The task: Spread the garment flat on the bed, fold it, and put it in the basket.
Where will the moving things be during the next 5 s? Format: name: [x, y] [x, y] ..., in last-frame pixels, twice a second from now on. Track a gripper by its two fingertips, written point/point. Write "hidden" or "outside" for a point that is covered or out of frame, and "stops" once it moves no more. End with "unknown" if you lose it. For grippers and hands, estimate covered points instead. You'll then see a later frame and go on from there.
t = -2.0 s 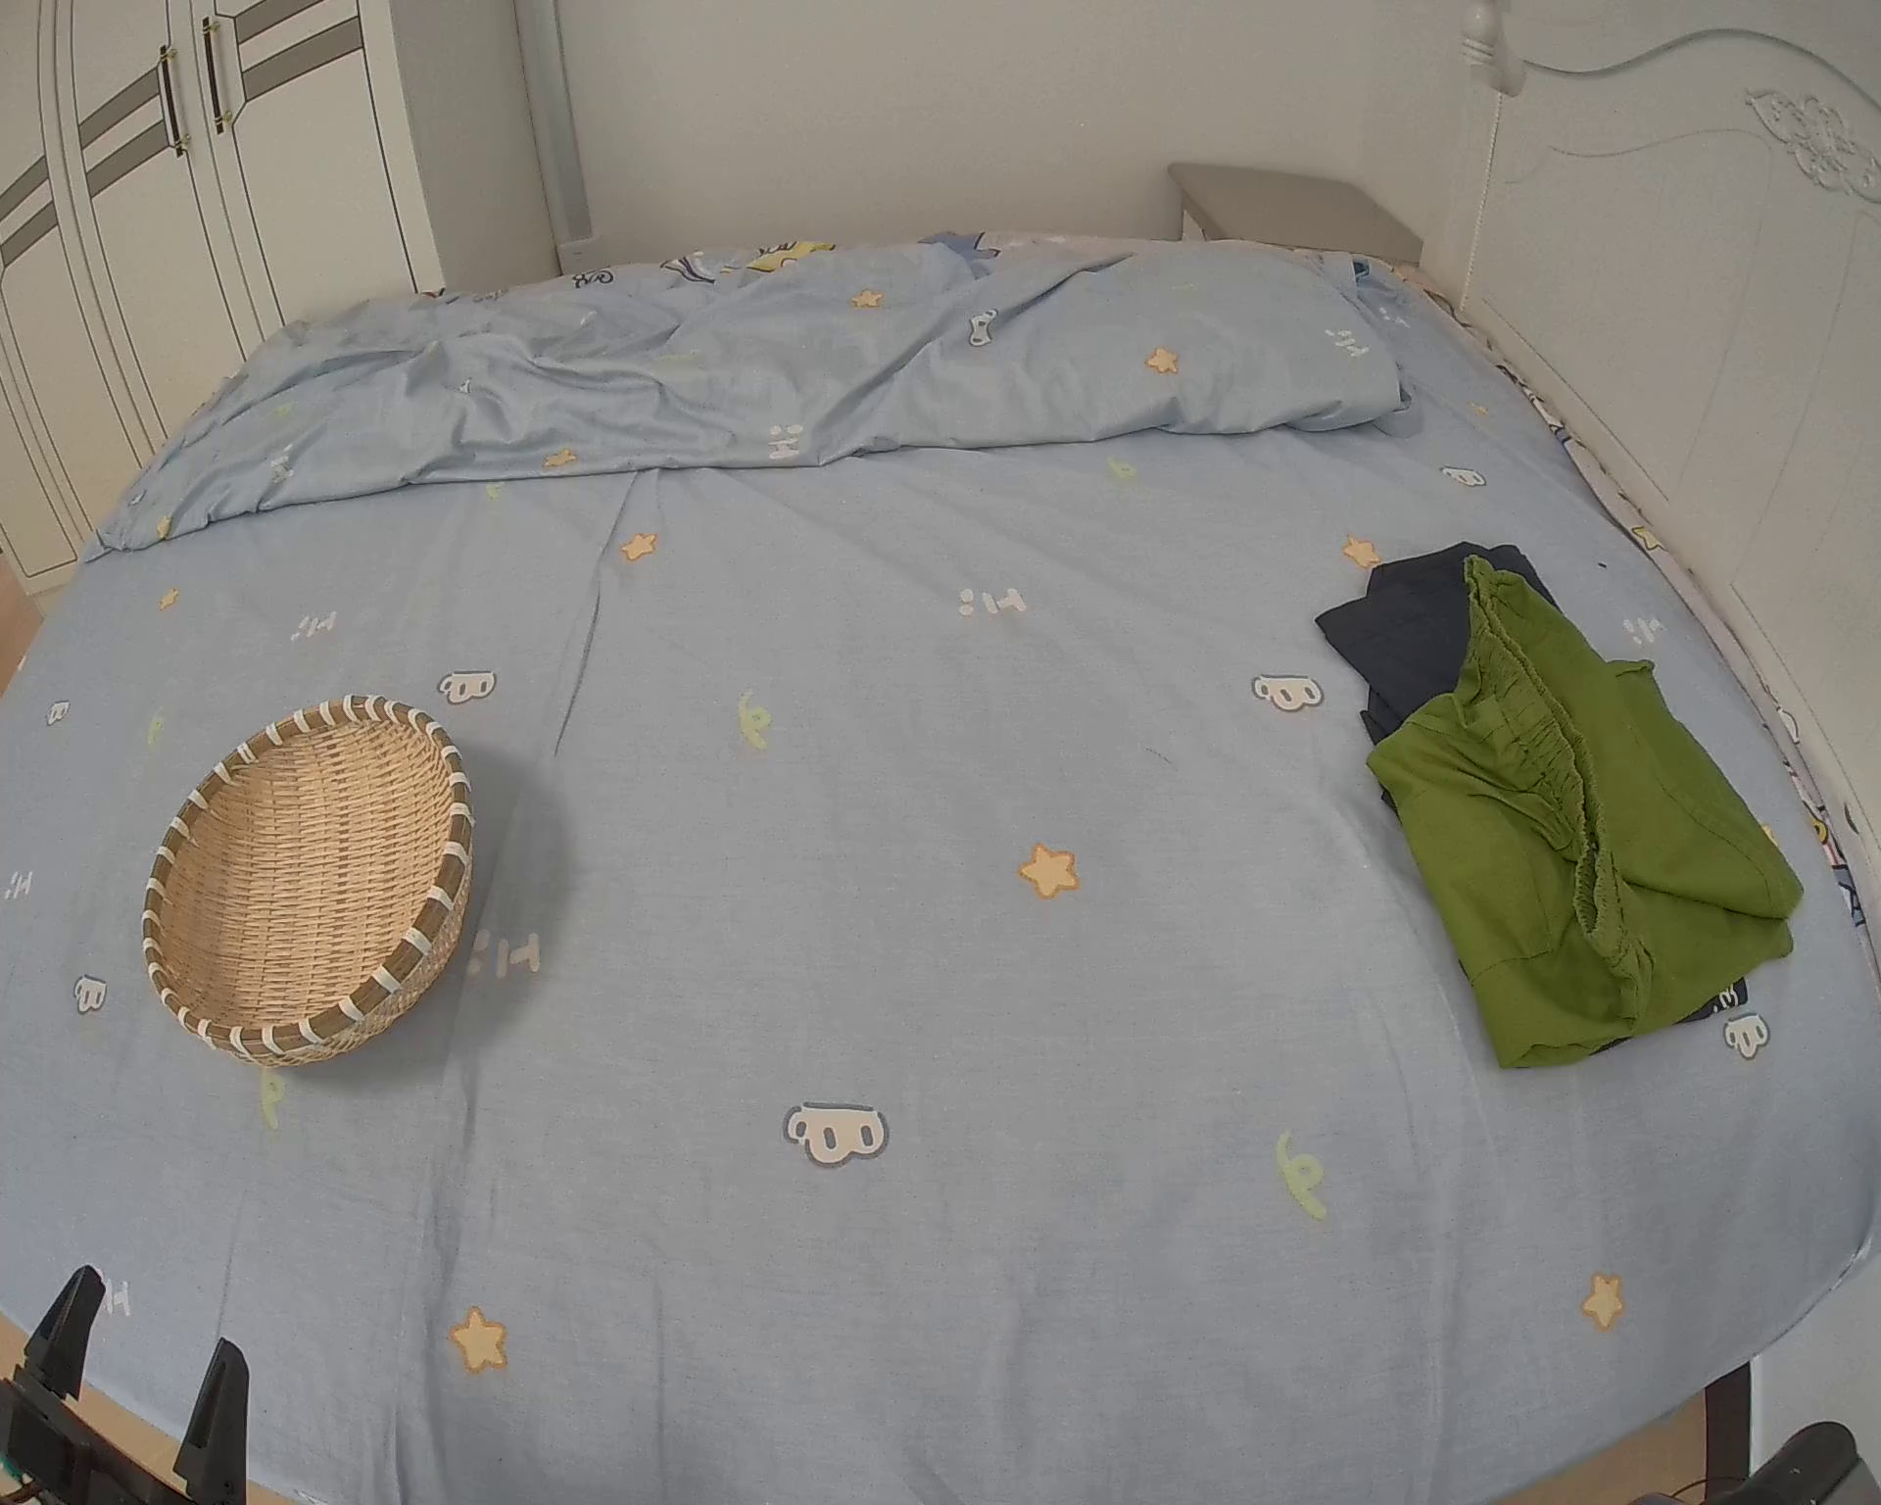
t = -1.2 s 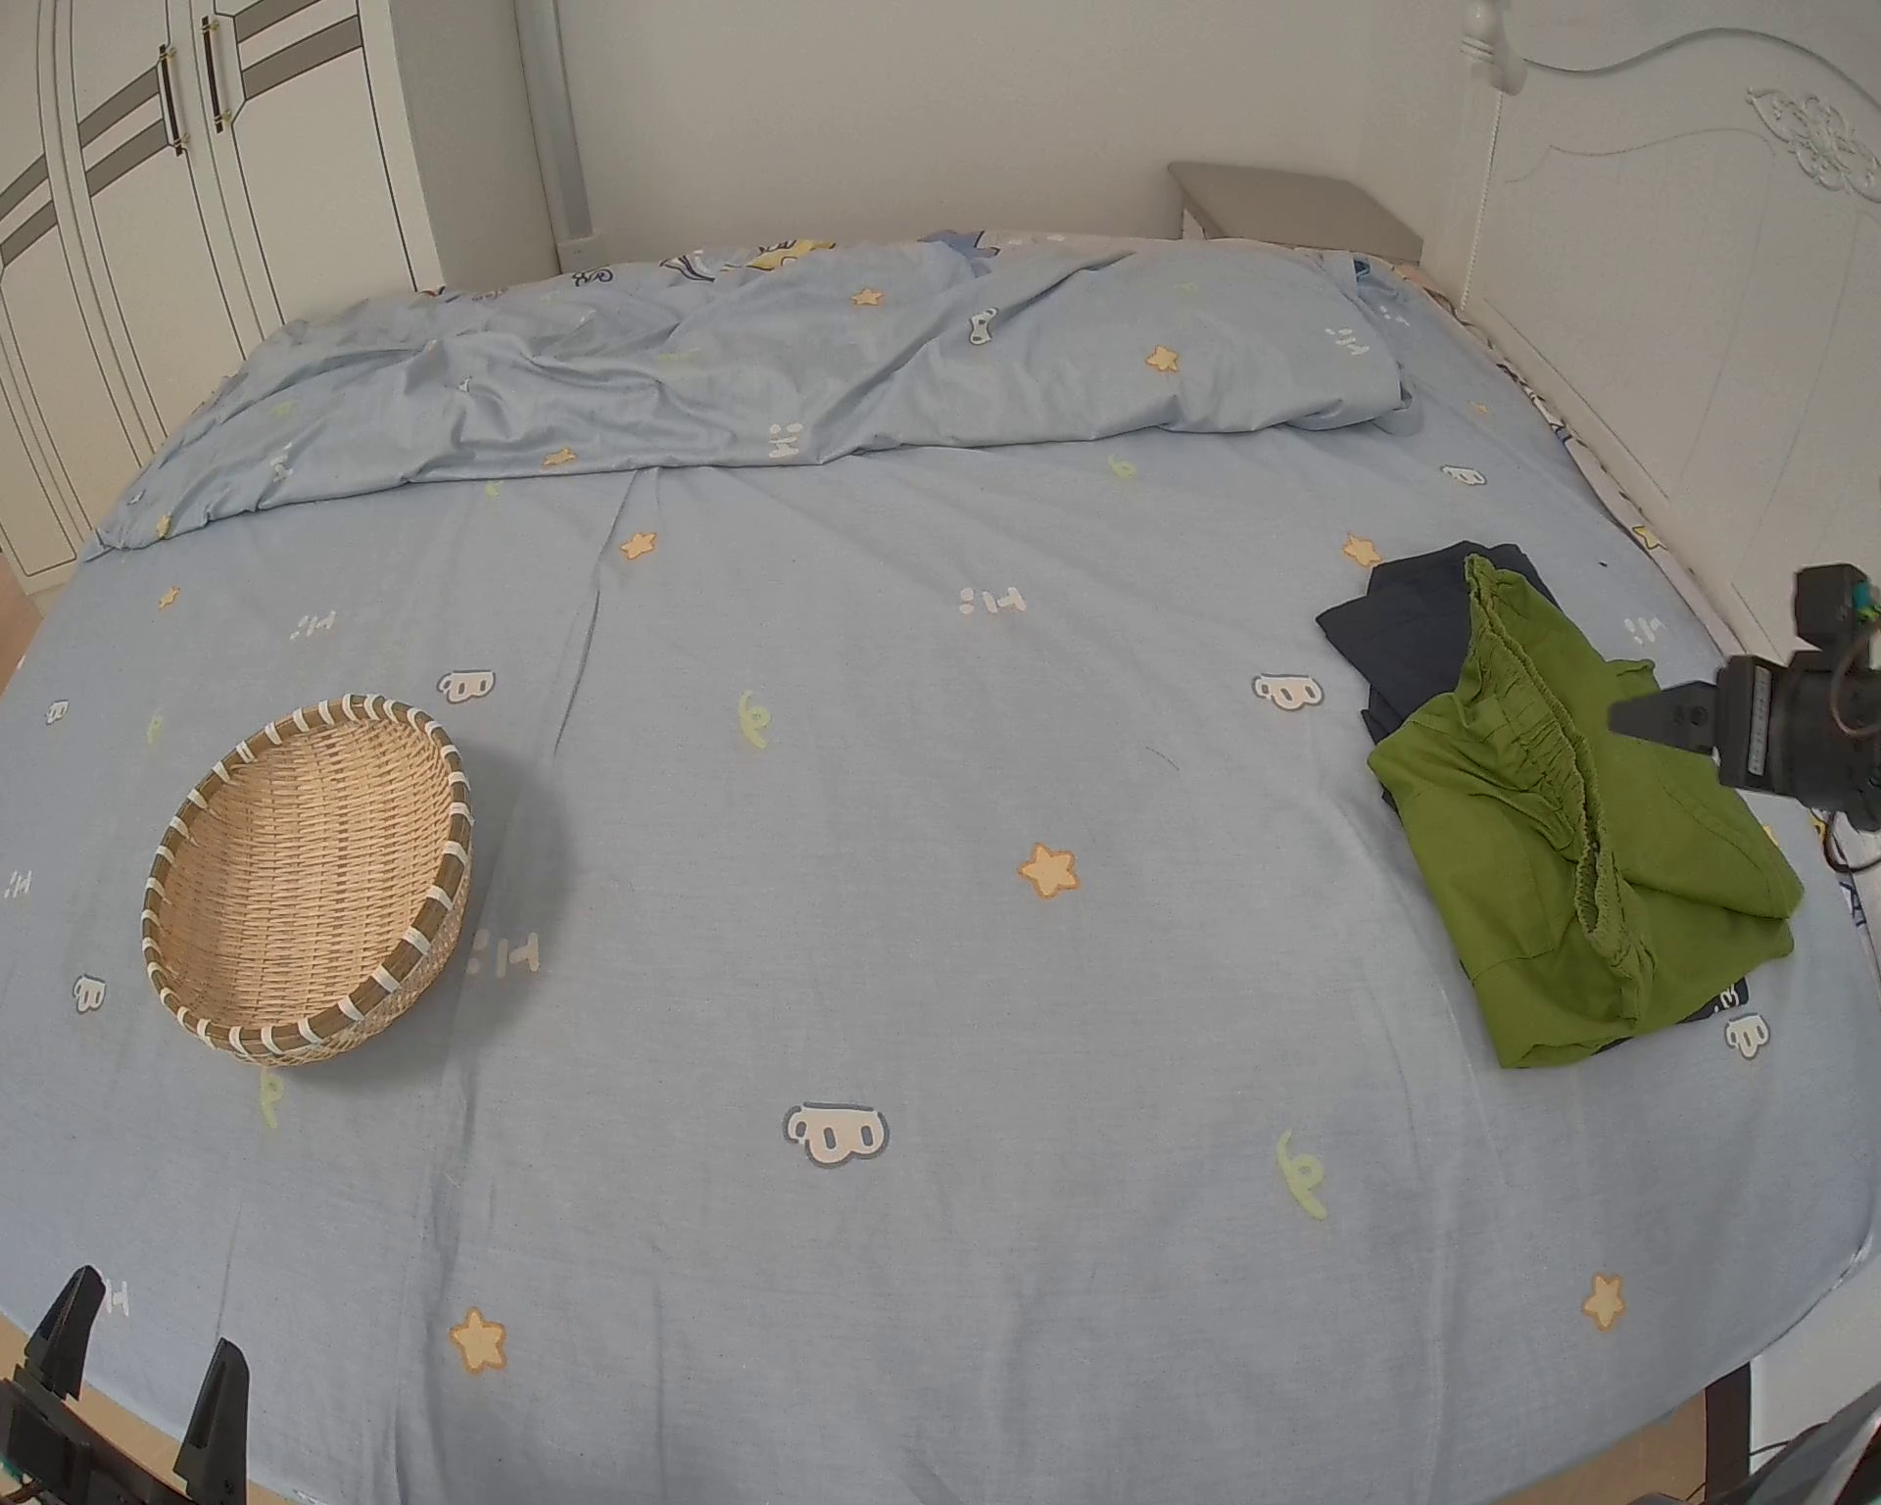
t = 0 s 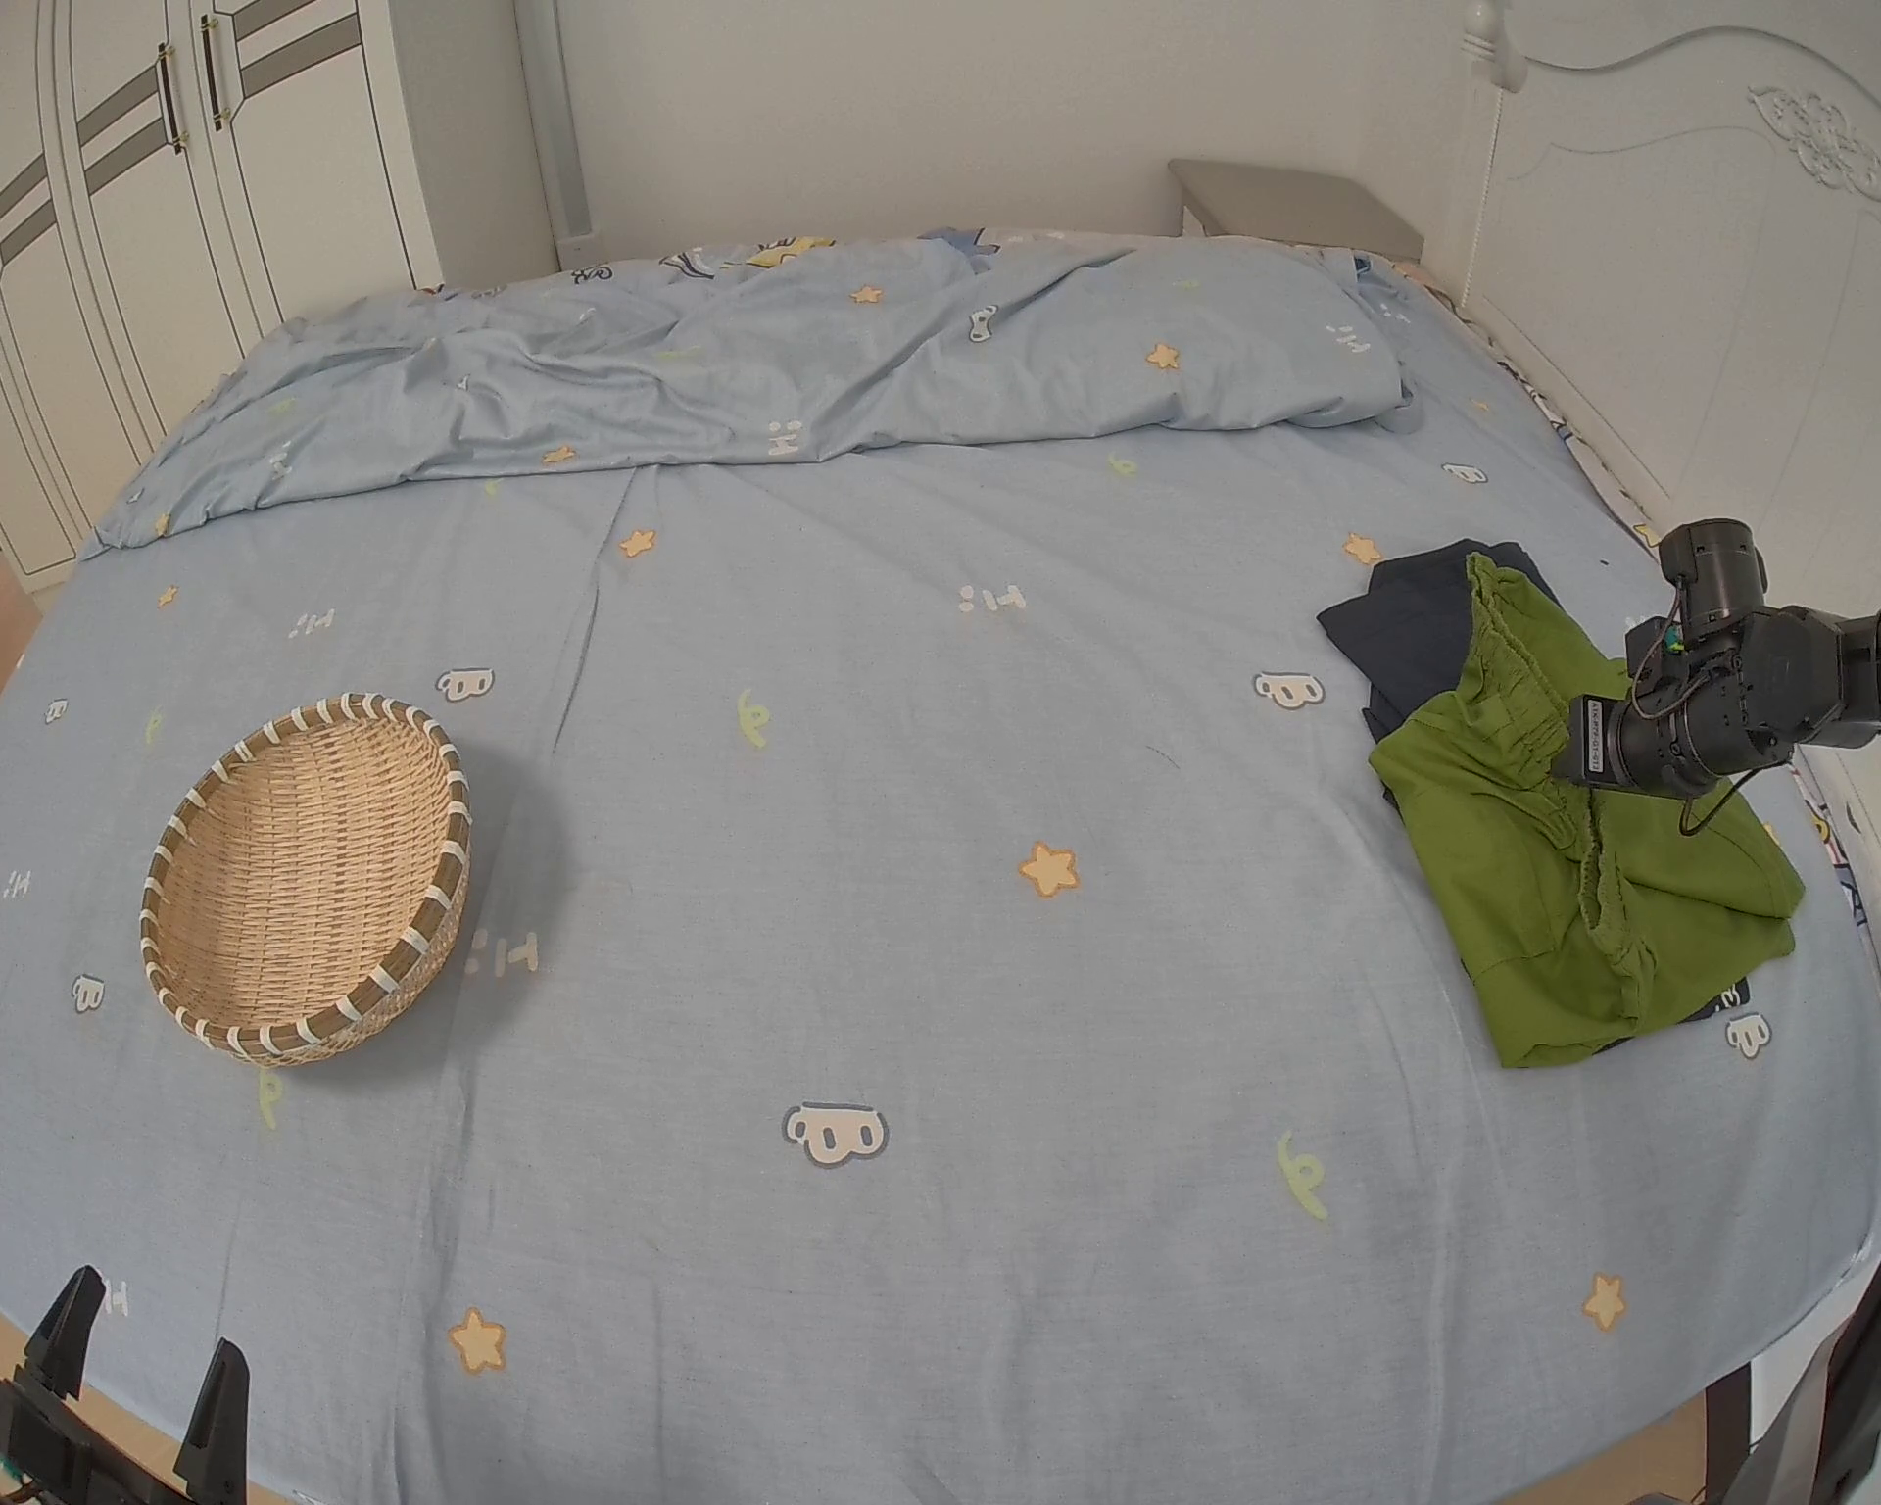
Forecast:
green shorts: [1578, 832] [1578, 832] [1559, 844] [1429, 896] [1208, 984] [1118, 1036] [1093, 1044] stops
robot's left gripper: [88, 1262]/[221, 1338] [88, 1262]/[221, 1338] [88, 1262]/[221, 1338] [88, 1262]/[221, 1338] [88, 1262]/[221, 1338] [89, 1262]/[223, 1339] [82, 1256]/[211, 1334] [115, 1148]/[206, 1247] [445, 1132]/[554, 1194] [636, 1252]/[739, 1298] [650, 1282]/[753, 1322]
robot's right gripper: [1549, 774]/[1576, 776] [1544, 787]/[1555, 788] [1438, 723]/[1451, 725] [1160, 744]/[1178, 746] [757, 807]/[782, 809] [636, 943]/[814, 942] [708, 925]/[923, 931] [1076, 764]/[1249, 825] [1338, 761]/[1459, 844] [1493, 766]/[1571, 860] [1503, 772]/[1579, 864]

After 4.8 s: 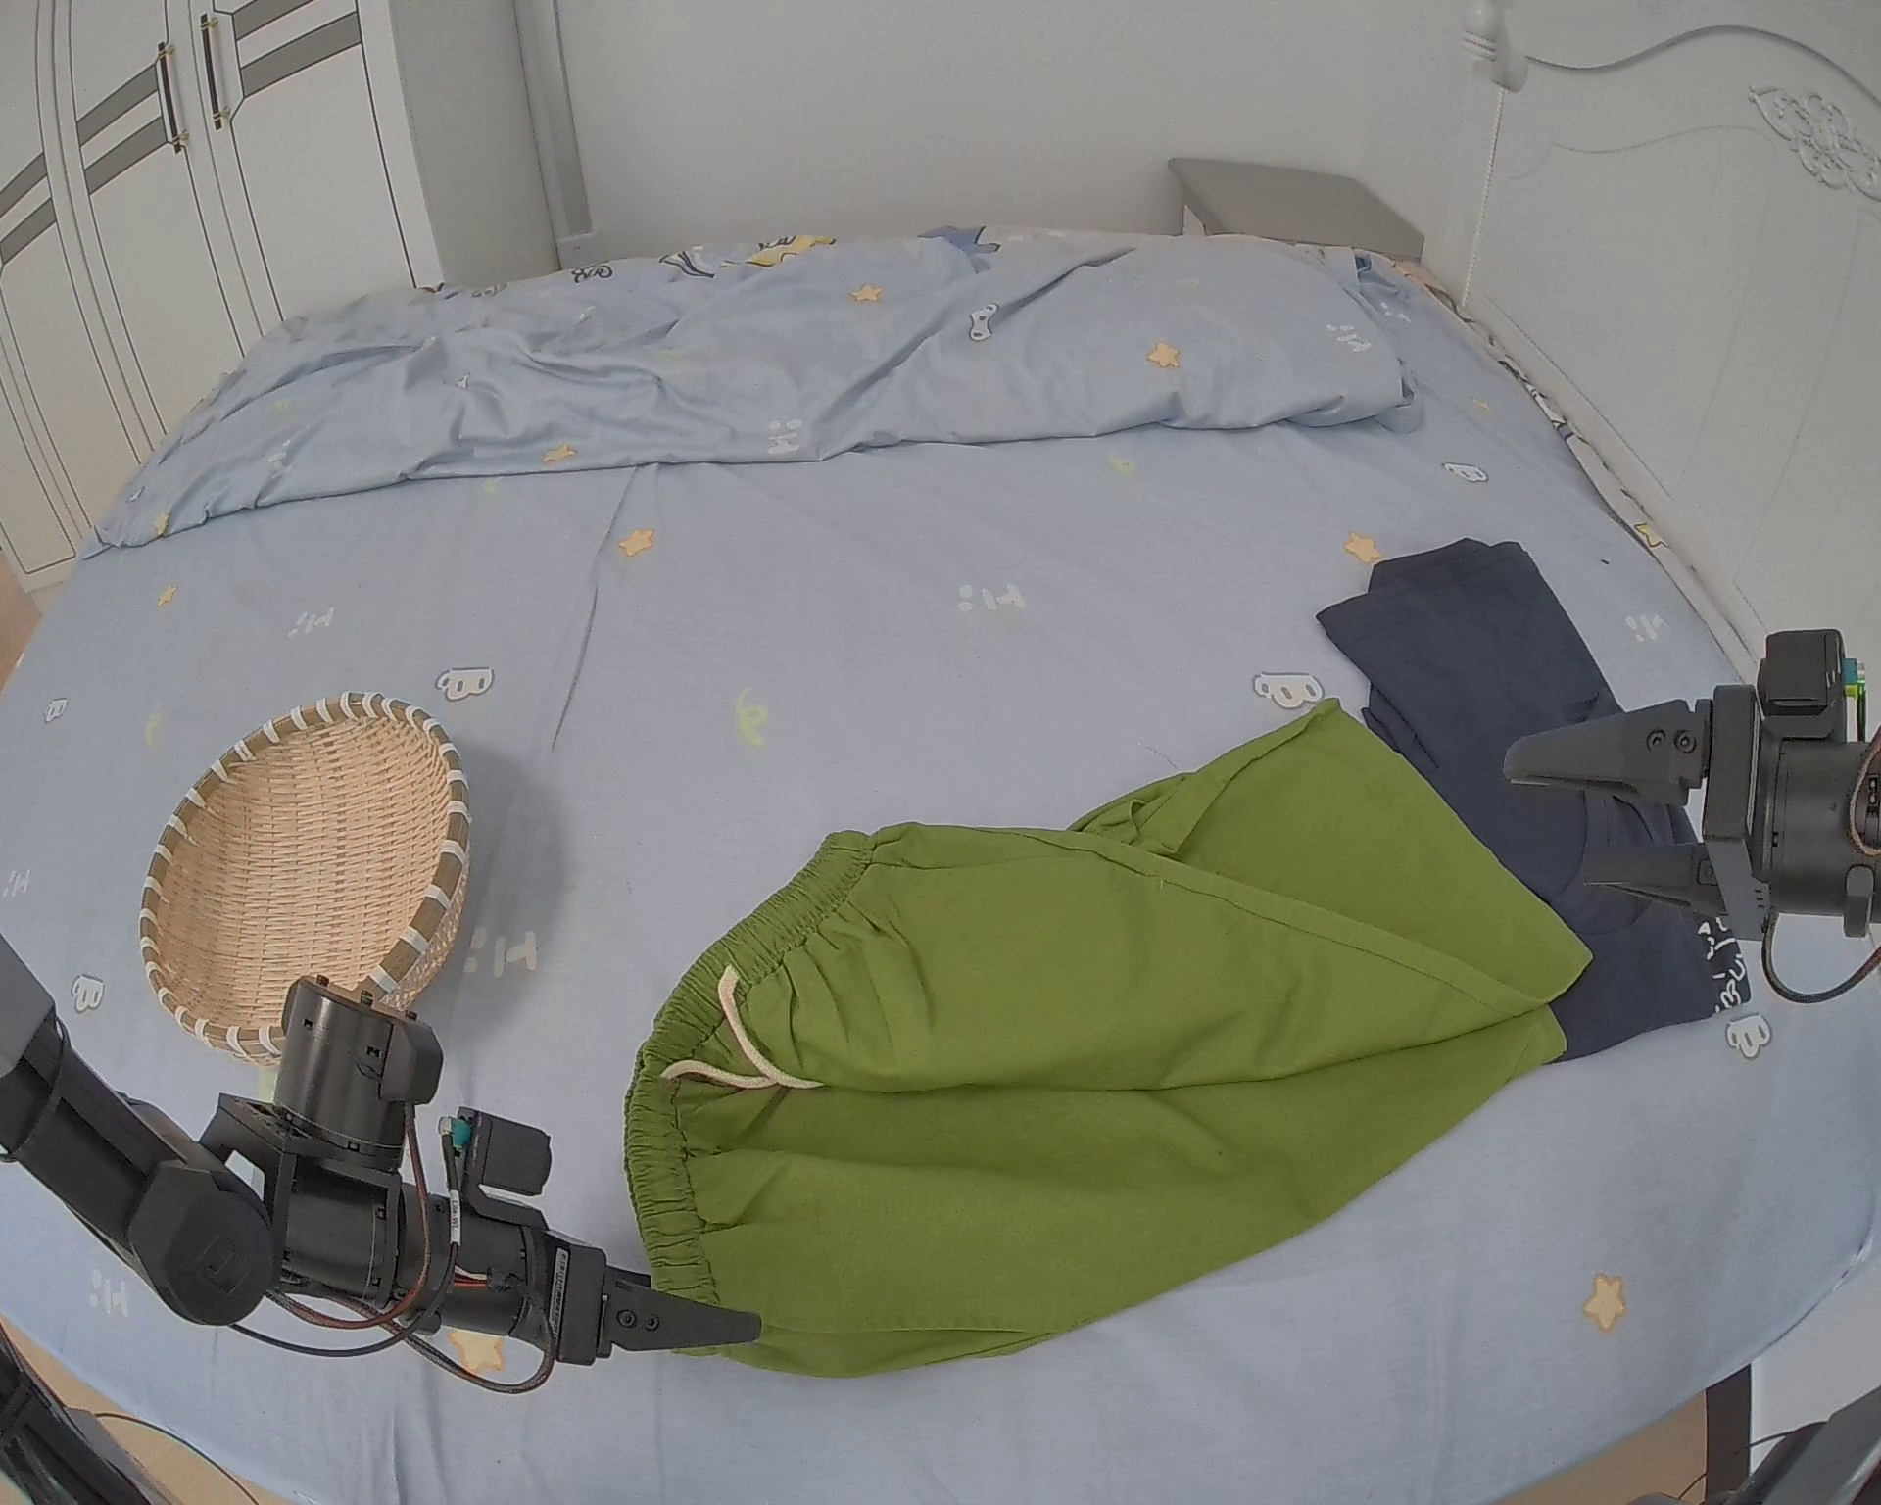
green shorts: [1093, 1044] [1097, 1047] [1093, 1049] [1061, 1048] [1032, 1055] [1032, 1055] [1032, 1055] [1032, 1055] [1028, 1055] [1021, 1103] [1011, 1205]
robot's left gripper: [643, 1274]/[745, 1315] [675, 1282]/[775, 1317] [731, 1305]/[741, 1307] [617, 1296]/[626, 1294] [566, 1270]/[574, 1268] [556, 1256]/[563, 1253] [561, 1262]/[568, 1260] [563, 1265]/[570, 1263] [557, 1254]/[564, 1252] [525, 1279]/[533, 1276] [458, 1351]/[465, 1348]
robot's right gripper: [1503, 767]/[1579, 861] [1500, 774]/[1577, 866] [1491, 792]/[1568, 880] [1500, 918]/[1573, 984] [1488, 1112]/[1554, 1141] [1440, 1107]/[1489, 1142] [1419, 1109]/[1462, 1143] [1411, 1117]/[1445, 1150] [1436, 1131]/[1438, 1134] [1460, 1174]/[1462, 1179] [1494, 1304]/[1498, 1305]

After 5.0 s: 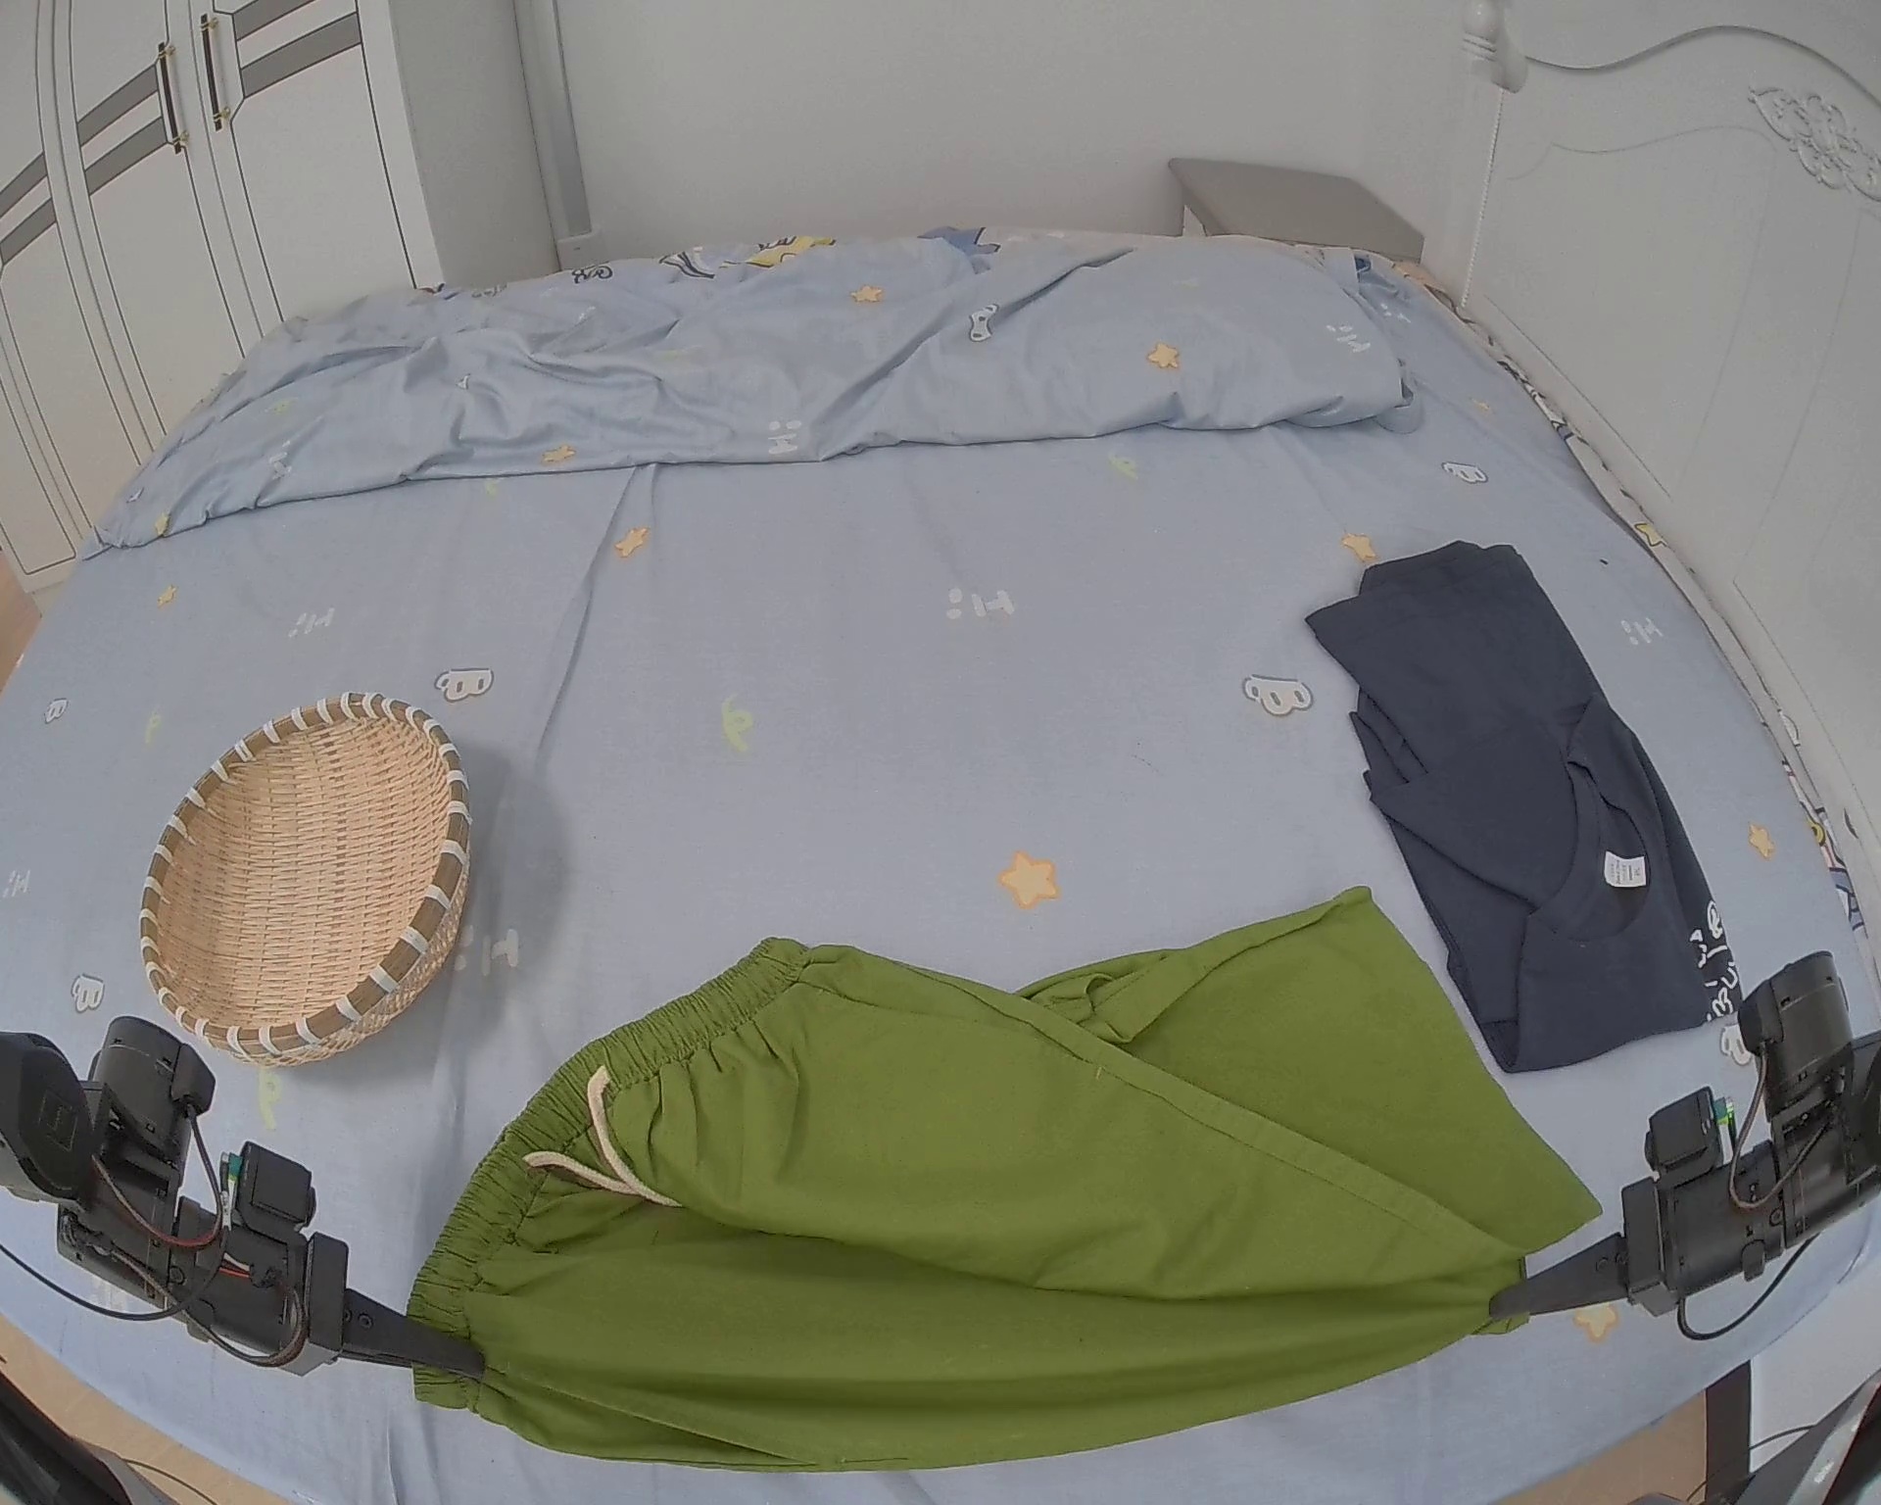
green shorts: [1011, 1205] [1005, 1240] [1005, 1249] [1005, 1249] [1005, 1249] [1005, 1249] [1005, 1249] [1005, 1249] [1003, 1245] [972, 1215] [946, 1190]
robot's left gripper: [458, 1351]/[465, 1348] [466, 1394]/[473, 1393] [461, 1416]/[501, 1409] [415, 1393]/[480, 1372] [341, 1086]/[403, 1057] [564, 897]/[685, 867] [670, 996]/[794, 973] [702, 1011]/[823, 985] [761, 1003]/[771, 1001] [673, 876]/[683, 872] [648, 851]/[657, 845]
robot's right gripper: [1494, 1304]/[1498, 1305] [1452, 1383]/[1458, 1382] [1435, 1414]/[1460, 1410] [1436, 1422]/[1499, 1401] [1548, 1319]/[1593, 1263] [1610, 1057]/[1629, 1002] [1564, 1076]/[1590, 1019] [1549, 1080]/[1577, 1020] [1549, 1076]/[1578, 1017] [1544, 1073]/[1576, 1018] [1547, 1049]/[1593, 1025]

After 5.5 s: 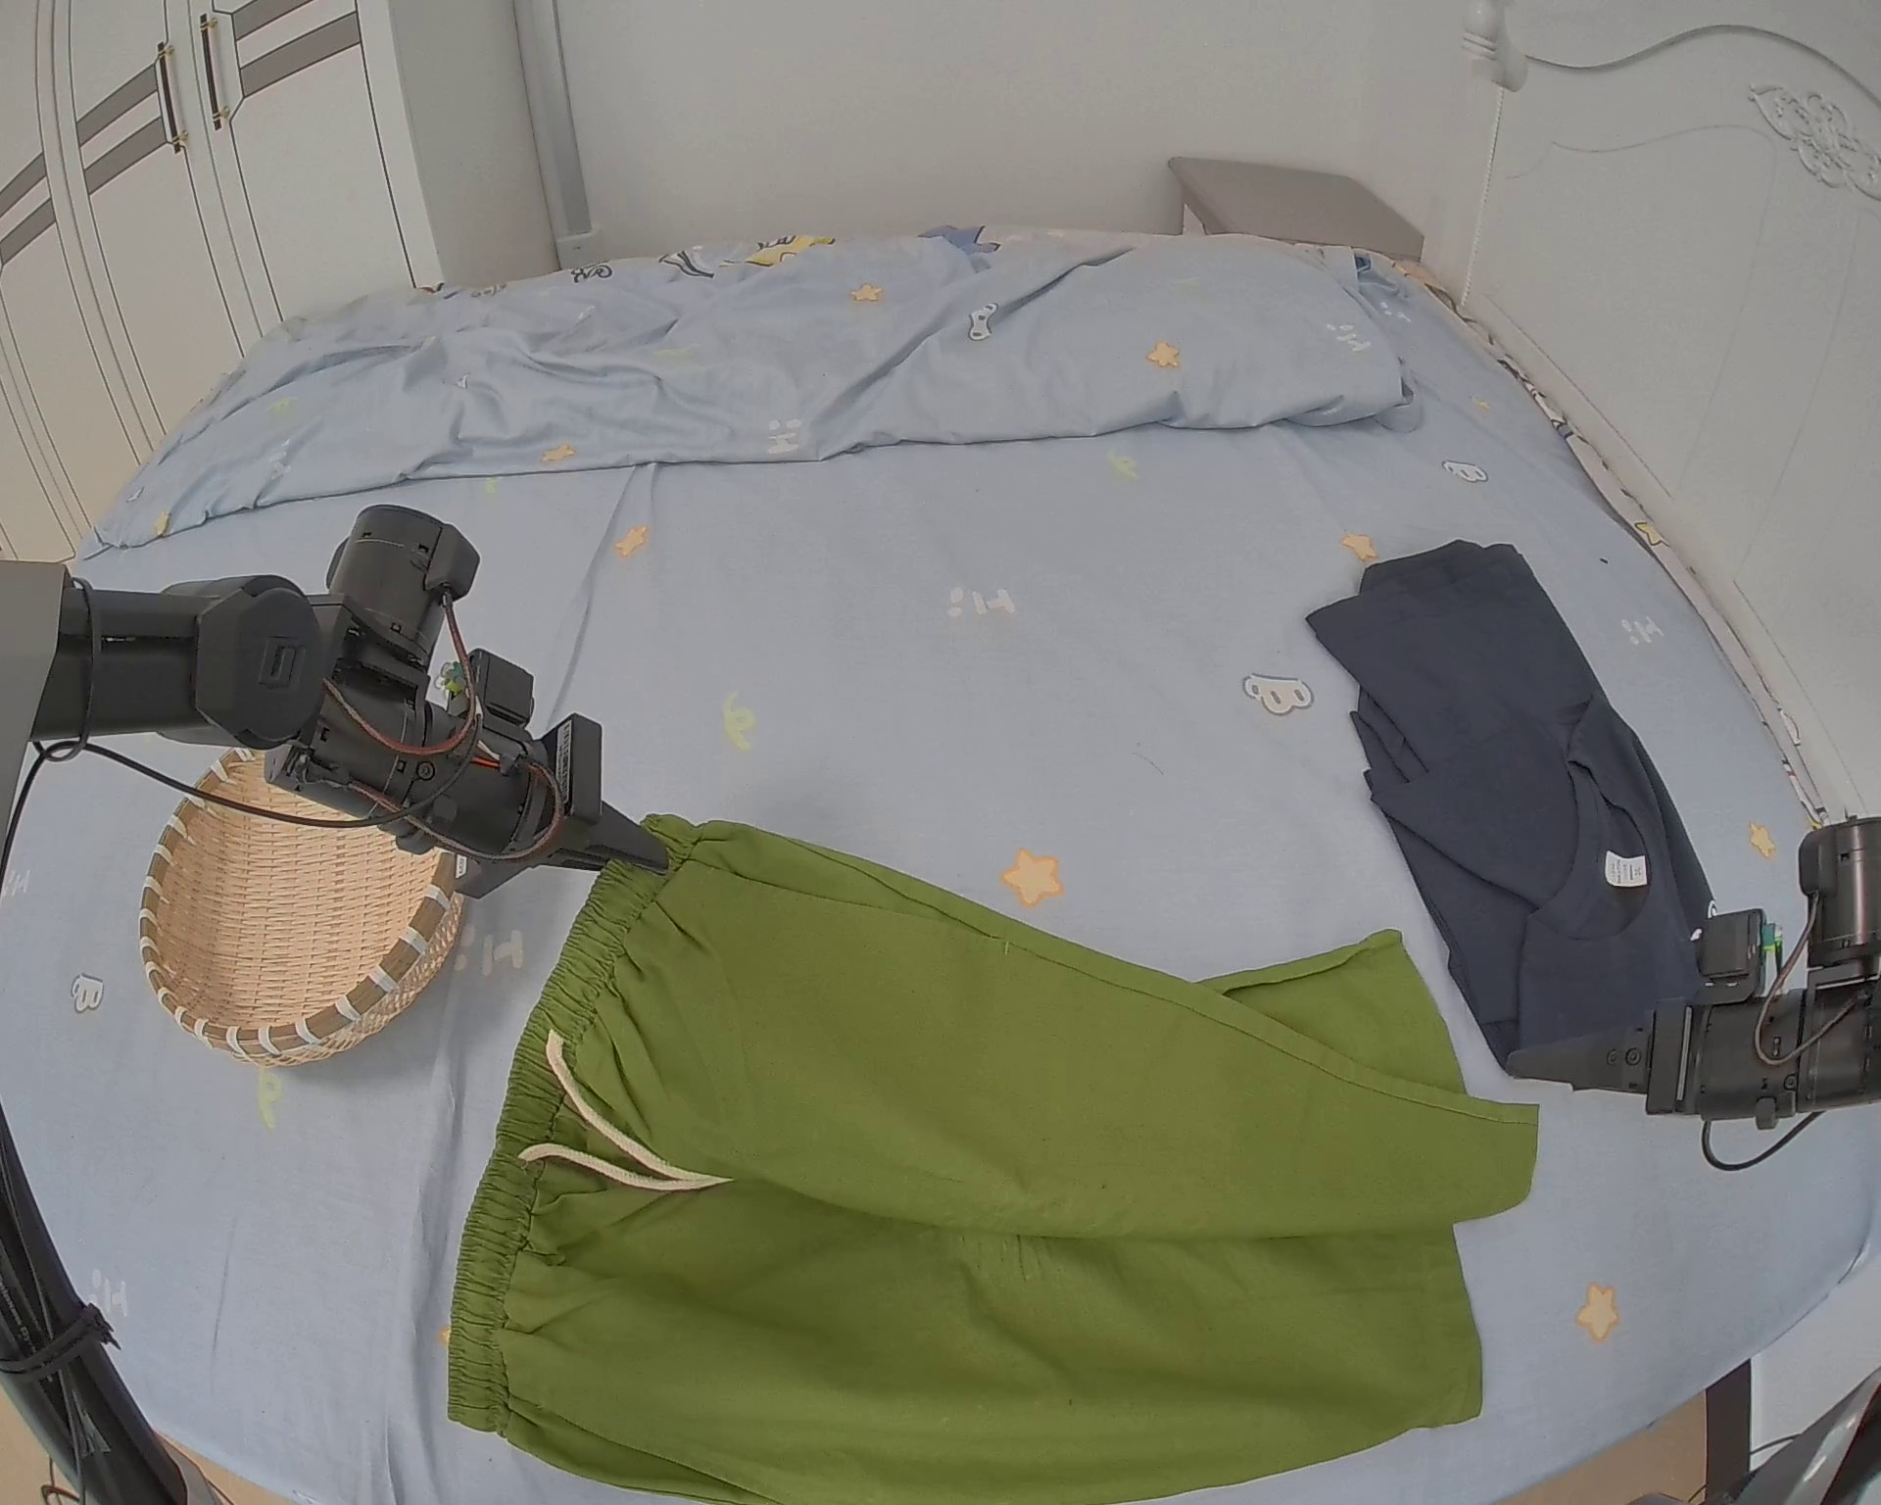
green shorts: [946, 1190] [946, 1192] [946, 1193] [948, 1181] [949, 1166] [949, 1175] [969, 1169] [1001, 1139] [1002, 1070] [986, 1039] [973, 1056]
robot's left gripper: [645, 852]/[654, 847] [647, 856]/[656, 851] [649, 857]/[658, 853] [654, 837]/[664, 832] [667, 795]/[676, 787] [667, 800]/[676, 792] [660, 811]/[668, 802] [618, 798]/[627, 789] [565, 738]/[572, 730] [541, 710]/[548, 702] [546, 715]/[553, 708]
robot's right gripper: [1506, 1067]/[1566, 1075] [1471, 1124]/[1533, 1136] [1451, 1129]/[1514, 1137] [1482, 1136]/[1487, 1137] [1483, 1135]/[1487, 1136] [1483, 1134]/[1488, 1134] [1486, 1123]/[1491, 1124] [1517, 861]/[1521, 863] [1456, 647]/[1461, 649] [1370, 573]/[1376, 576] [1313, 614]/[1319, 616]

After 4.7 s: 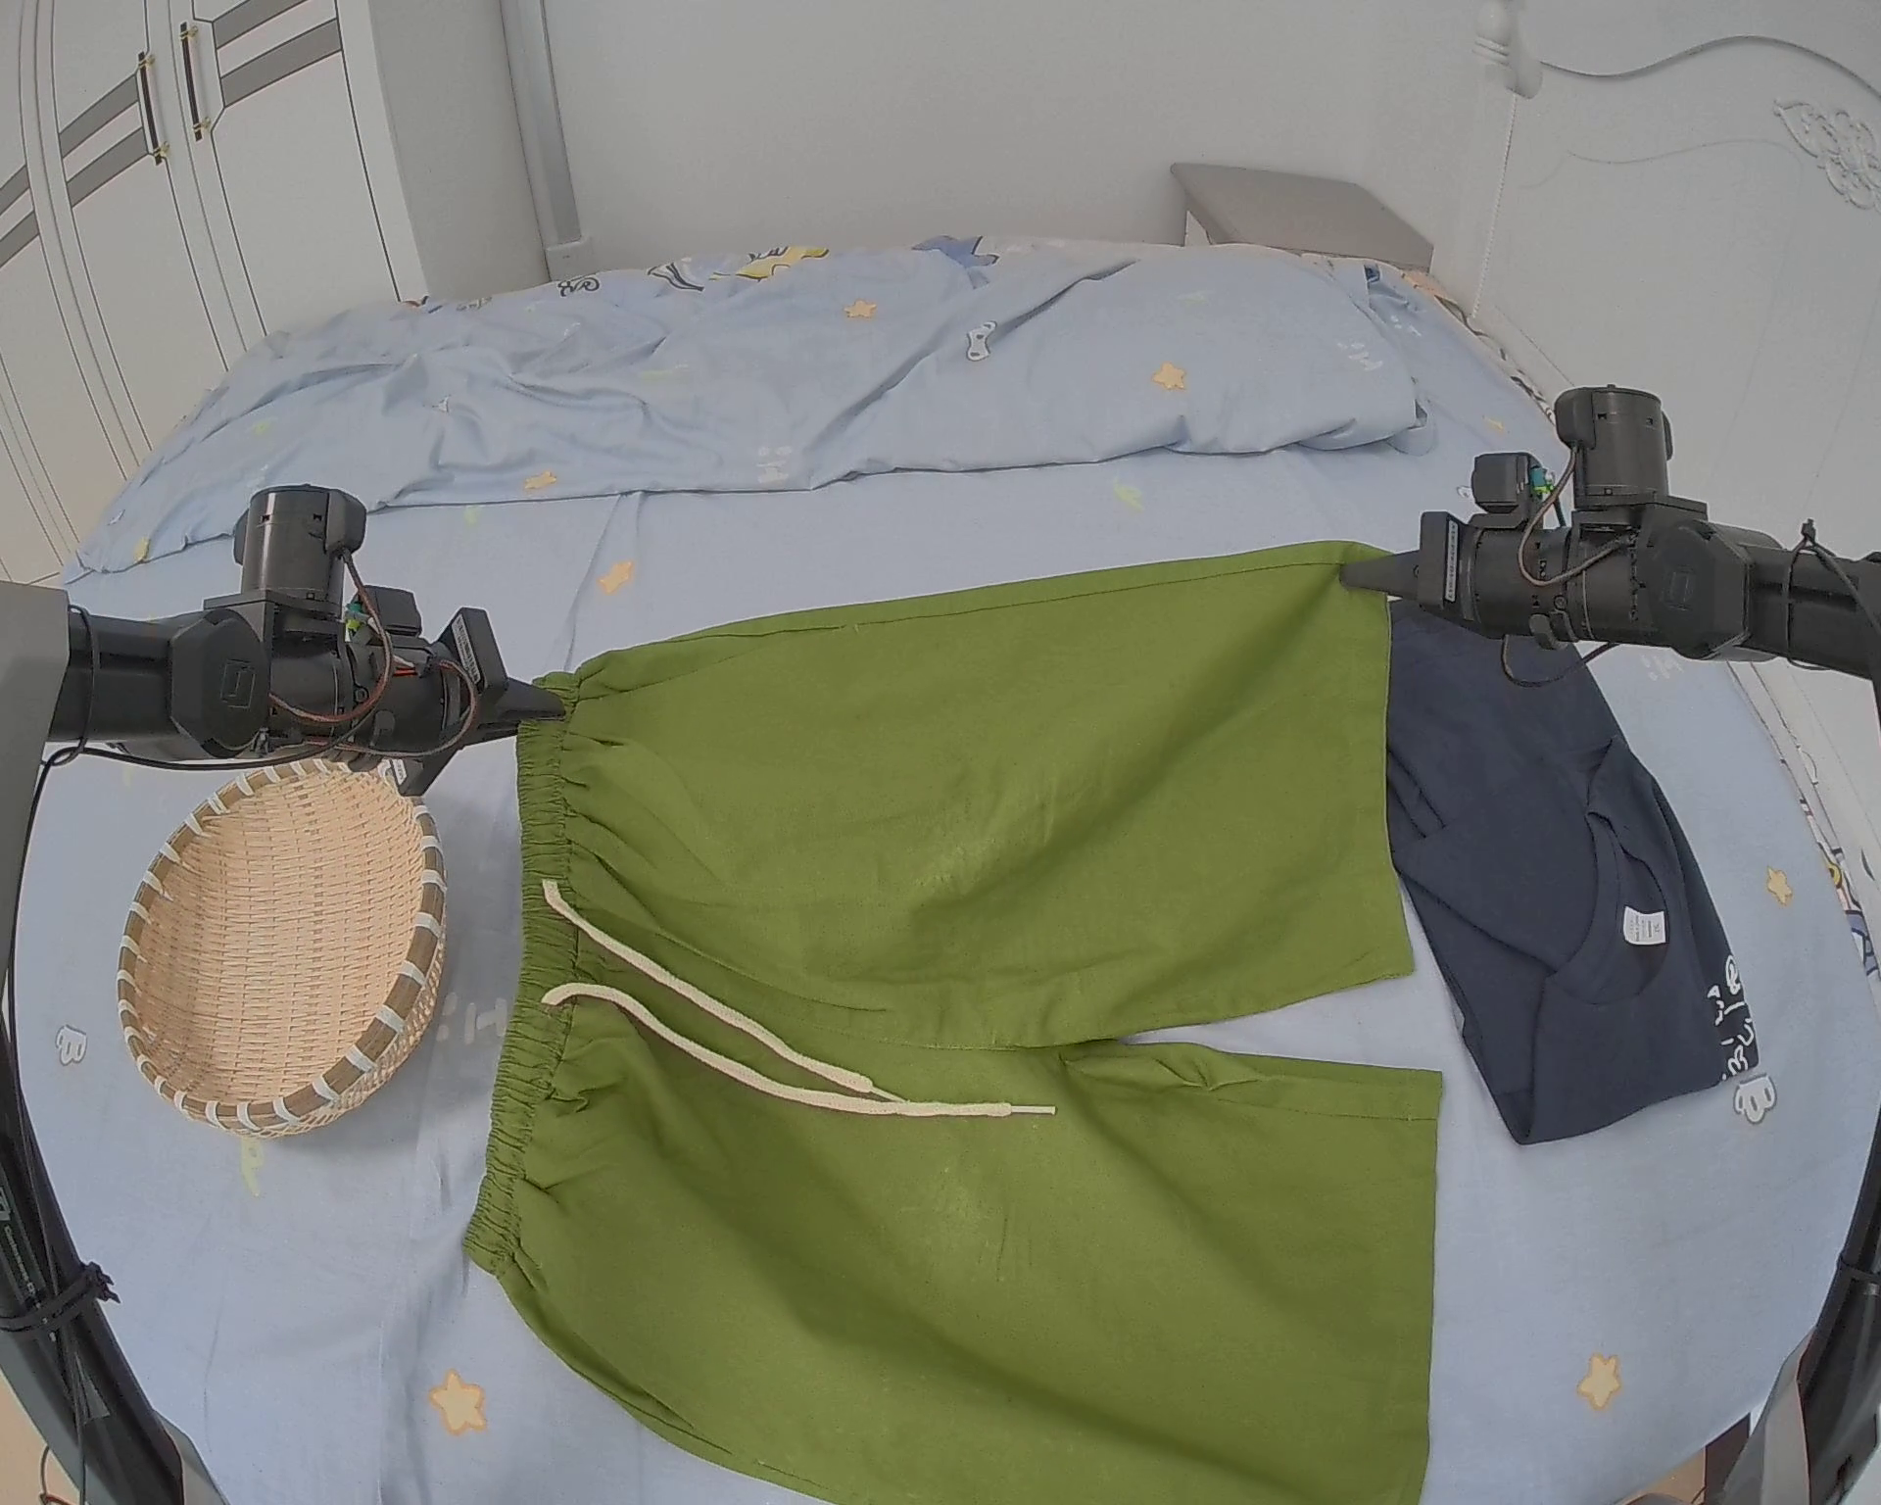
green shorts: [979, 1035] [970, 1070] [970, 1073] [970, 1073] [970, 1073] [970, 1073] [970, 1073] [970, 1073] [970, 1073] [973, 1073] [971, 1090]
robot's left gripper: [540, 708]/[547, 701] [533, 737]/[573, 695] [521, 746]/[605, 655] [482, 899]/[572, 800] [473, 1257]/[551, 1192] [471, 1319]/[541, 1271] [484, 1297]/[545, 1241] [469, 1262]/[522, 1199] [473, 1238]/[524, 1176] [485, 1231]/[516, 1193] [483, 1263]/[488, 1259]
robot's right gripper: [1337, 582]/[1343, 584] [1282, 622]/[1324, 635] [1284, 619]/[1367, 653] [1383, 804]/[1467, 844] [1471, 1109]/[1539, 1117] [1494, 1172]/[1553, 1163] [1496, 1175]/[1555, 1165] [1495, 1178]/[1555, 1167] [1488, 1191]/[1548, 1178] [1486, 1194]/[1547, 1180] [1485, 1206]/[1545, 1192]

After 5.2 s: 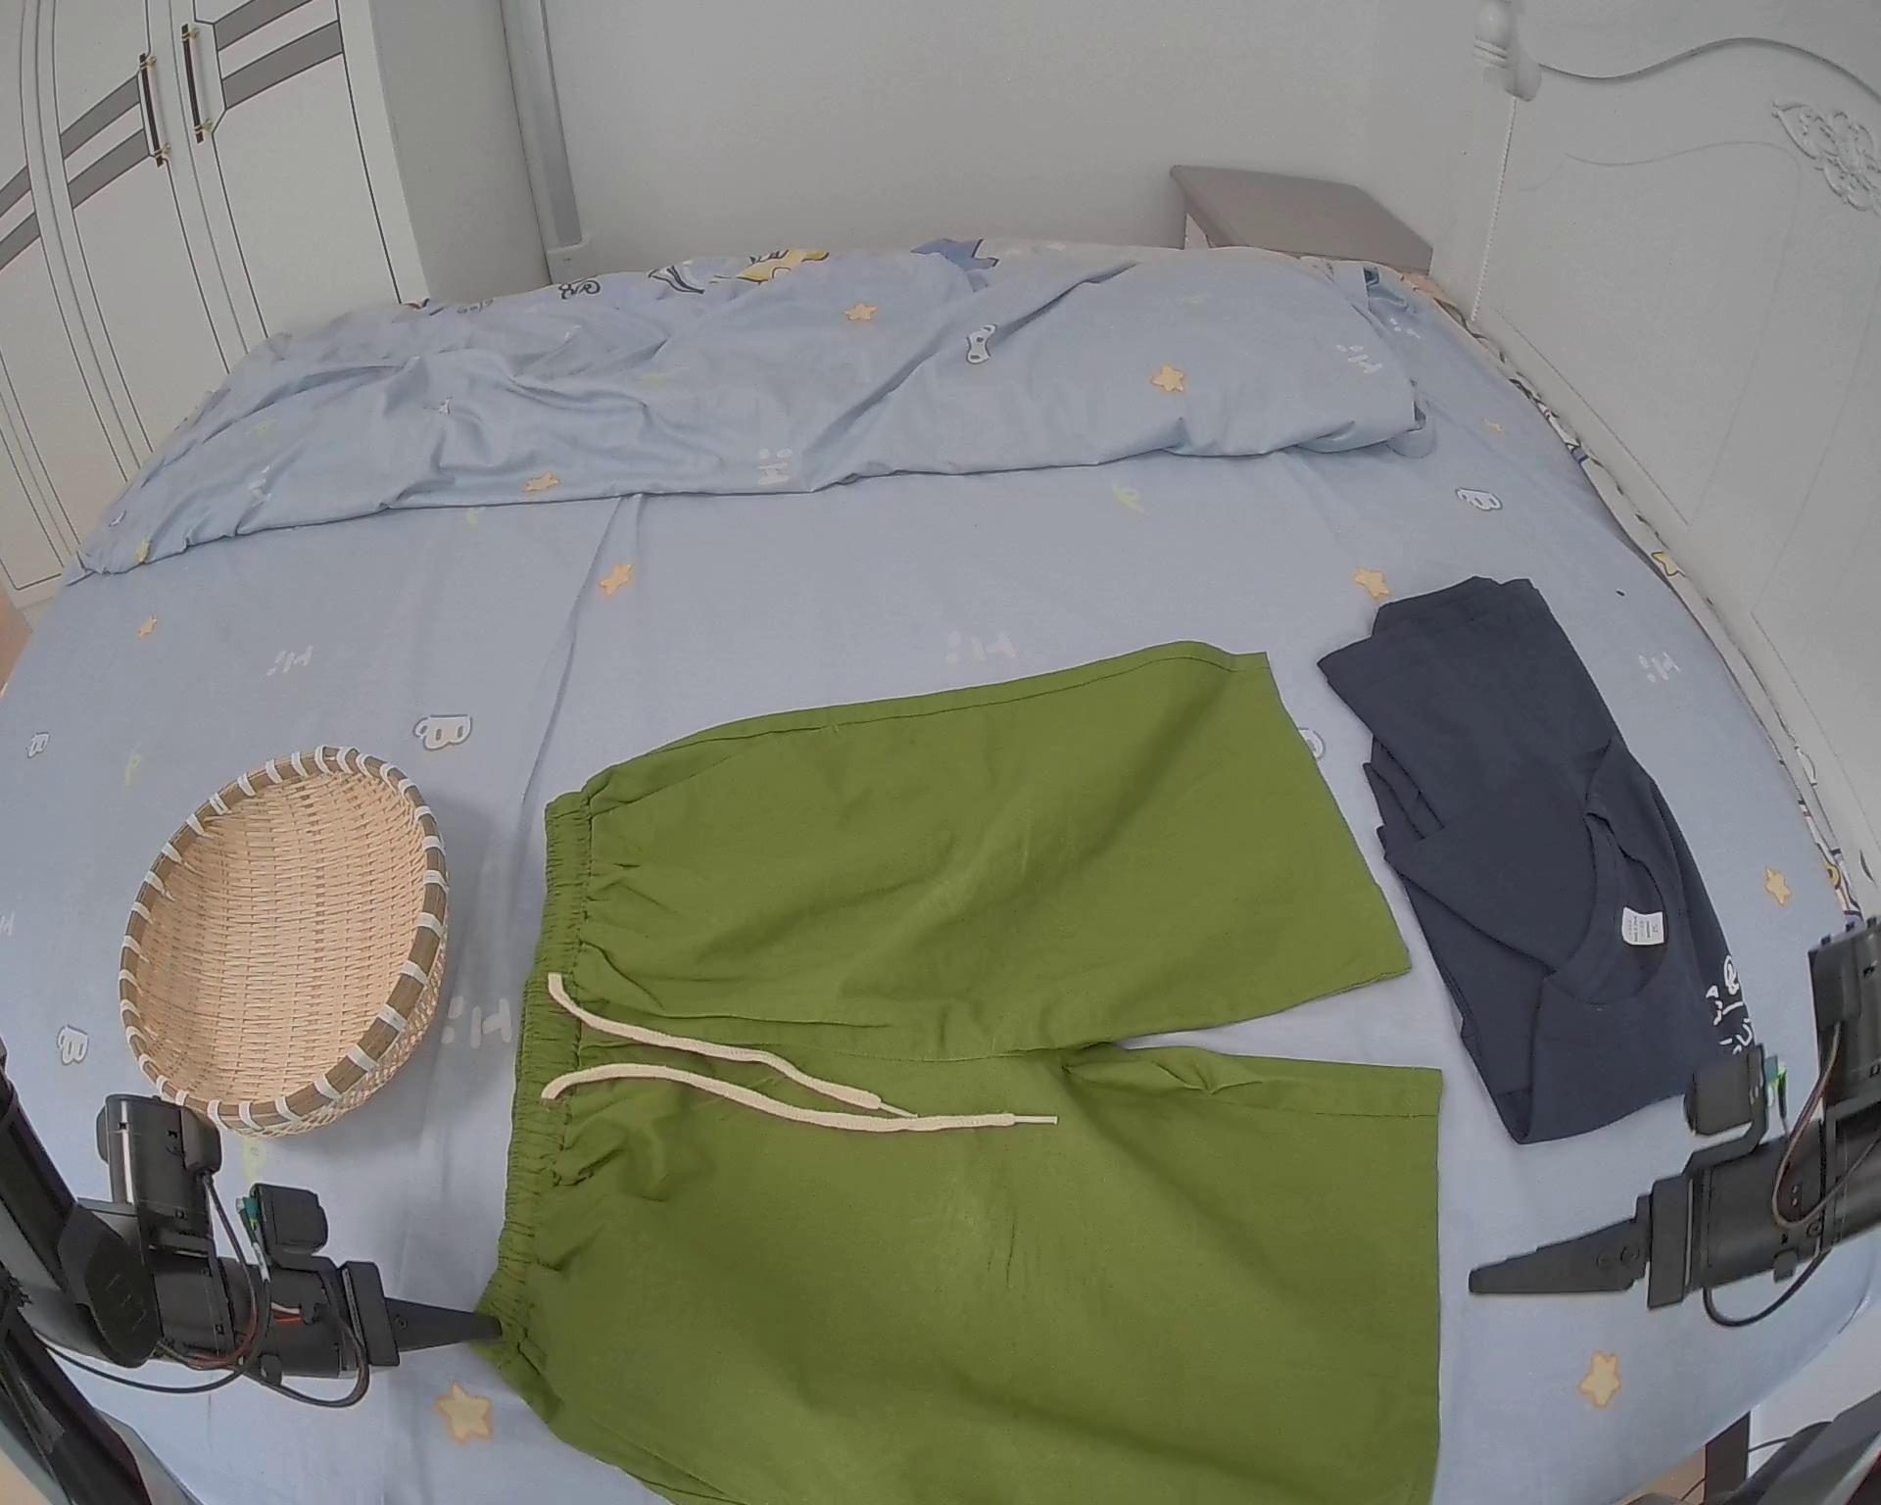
green shorts: [970, 1096] [967, 1105] [967, 1105] [967, 1105] [967, 1105] [969, 1115] [972, 1119] [966, 1055] [986, 955] [994, 899] [981, 868]
robot's left gripper: [482, 1320]/[487, 1319] [475, 1335]/[481, 1334] [468, 1326]/[474, 1324] [468, 1325]/[474, 1323] [469, 1326]/[474, 1325] [467, 1326]/[473, 1324] [470, 1337]/[475, 1333] [418, 1185]/[422, 1176] [398, 873]/[402, 861] [436, 768]/[440, 755] [440, 749]/[445, 737]
robot's right gripper: [1467, 1280]/[1530, 1255] [1401, 1444]/[1472, 1391] outside/[1434, 1469] outside/[1410, 1487] outside/[1399, 1498] outside outside [1474, 1333]/[1478, 1329] [1508, 943]/[1511, 944] [1429, 647]/[1435, 652] [1374, 594]/[1380, 597]

